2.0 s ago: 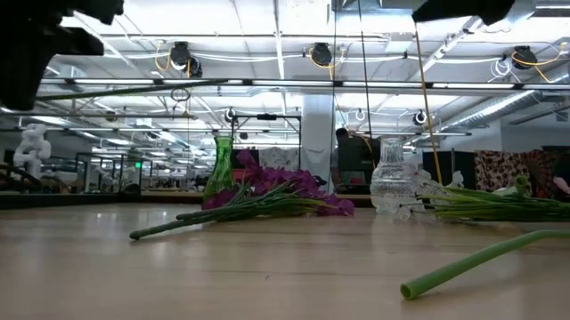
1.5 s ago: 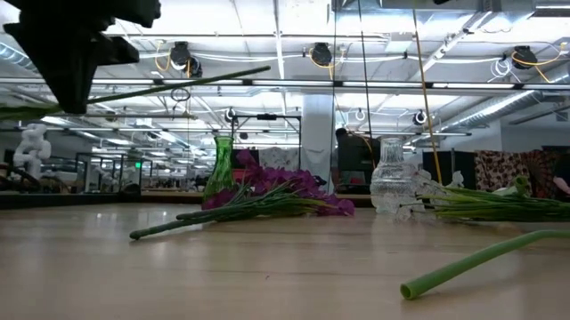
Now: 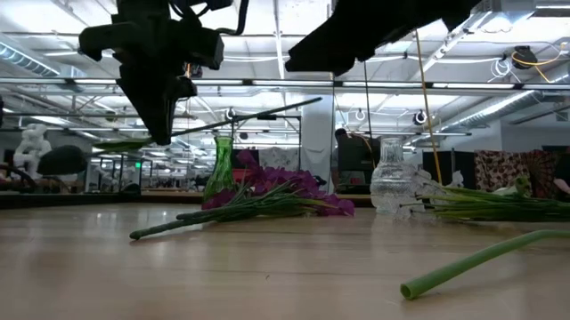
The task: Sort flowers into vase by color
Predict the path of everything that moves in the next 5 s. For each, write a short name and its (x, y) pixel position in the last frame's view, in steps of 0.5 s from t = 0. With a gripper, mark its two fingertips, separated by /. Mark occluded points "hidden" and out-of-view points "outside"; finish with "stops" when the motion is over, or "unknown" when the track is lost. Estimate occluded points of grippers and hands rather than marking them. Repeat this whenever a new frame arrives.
dark tulip with long green stem: (165, 137) (166, 137) (166, 137) (166, 137) (166, 137) (168, 137) (207, 124) (278, 57) hidden hidden hidden
robot's left gripper: (164, 144)/(163, 144) (166, 143)/(165, 143) (166, 143)/(165, 143) (166, 143)/(165, 143) (166, 143)/(165, 143) (177, 141)/(174, 140) (206, 74)/(205, 72) (196, 7)/(201, 1) (210, 1)/outside outside outside
robot's right gripper: (290, 58)/(286, 69) (285, 107)/(281, 113) (275, 99)/(274, 101) (278, 104)/(277, 108) (278, 107)/(278, 107) (278, 108)/(278, 108) (324, 90)/(324, 90) outside outside outside outside

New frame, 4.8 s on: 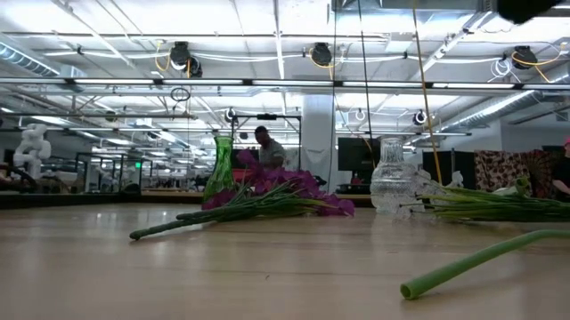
robot's right gripper: outside outside outside outside outside outside outside outside outside outside outside/(323, 11)

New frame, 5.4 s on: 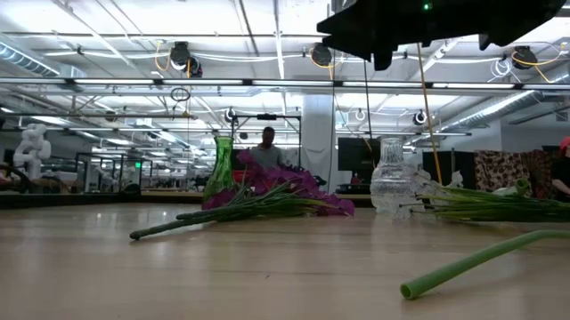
dark tulip with long green stem: (242, 4) (225, 6) (213, 8) (209, 23) (201, 45) (195, 56) (200, 63) (207, 70) (211, 81) (212, 94) (211, 100)
robot's left gripper: outside (224, 13)/(225, 13) (223, 18)/(224, 17) (217, 34)/(217, 33) (208, 41)/(209, 40) (201, 52)/(202, 51) (207, 61)/(207, 60) (213, 68)/(214, 68) (219, 81)/(220, 81) (221, 93)/(223, 91) (218, 109)/(223, 103)
robot's right gripper: (317, 29)/(321, 42) (317, 37)/(322, 48) (319, 46)/(323, 60) (311, 62)/(316, 75) (302, 53)/(308, 67) (302, 52)/(308, 66) (302, 57)/(309, 70) (302, 59)/(309, 72) (302, 66)/(309, 77) stops

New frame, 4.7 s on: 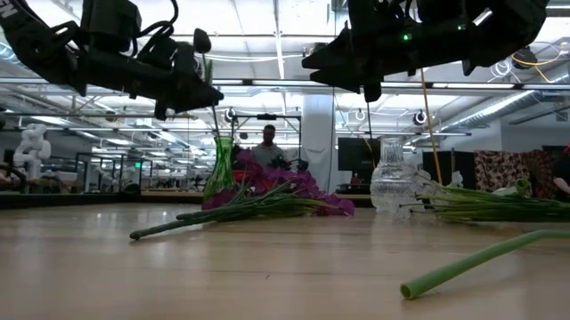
purple flower bunch: (265, 189) (265, 189) (265, 189) (265, 189) (265, 189) (265, 189) (265, 191) (265, 194) (271, 175) (282, 140) (292, 105)
robot's left gripper: (219, 99)/(223, 95) (217, 113)/(222, 108) (206, 119)/(210, 114) (191, 117)/(192, 107) (192, 84)/(187, 67) (243, 126)/(243, 113) (271, 167)/(280, 169) (253, 198)/(264, 203) (265, 213)/(275, 216) (274, 194)/(276, 194) (271, 128)/(272, 127)
robot's right gripper: (302, 65)/(309, 77) (302, 65)/(309, 78) (303, 73)/(310, 85) (303, 75)/(310, 86) (310, 97)/(316, 107) (313, 91)/(318, 104) (314, 109)/(318, 122) (328, 115)/(329, 129) stops

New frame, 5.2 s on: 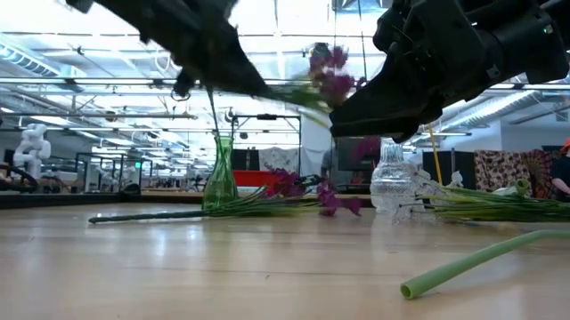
purple flower bunch: (296, 92) hidden hidden hidden hidden hidden (223, 1) (235, 4) (254, 8) (261, 28) (252, 58)
robot's left gripper: (266, 90)/(267, 89) (264, 18)/(265, 17) outside outside outside outside outside (210, 25)/(224, 12) (178, 70)/(193, 62) (168, 104)/(182, 97) (169, 123)/(182, 118)
robot's right gripper: (330, 118)/(331, 131) (316, 97)/(322, 110) outside/(312, 0) outside outside outside outside outside outside (265, 5)/(266, 6) (252, 43)/(253, 43)

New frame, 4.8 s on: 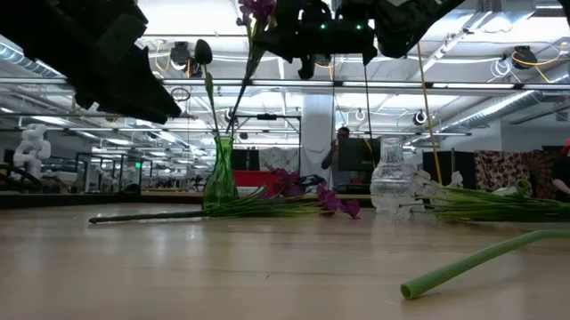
purple flower bunch: (253, 55) (250, 62) (248, 72) (246, 82) (243, 96) (238, 106) (238, 111) stops
robot's left gripper: (168, 119)/(181, 112) (169, 126)/(182, 121) (169, 126)/(182, 122) (182, 122)/(196, 117) (188, 122)/(202, 116) (188, 122)/(202, 116) (187, 124)/(201, 118) (196, 126)/(209, 118) (235, 142)/(247, 132) (251, 166)/(264, 162) (254, 184)/(275, 186)
robot's right gripper: (255, 39)/(255, 39) (250, 48)/(251, 48) (246, 60)/(247, 61) (245, 66)/(247, 70) (246, 76)/(252, 83) (245, 81)/(256, 92) (251, 90)/(265, 102) (286, 85)/(298, 97) (305, 79)/(314, 96) (333, 82)/(336, 103) (352, 101)/(355, 115)

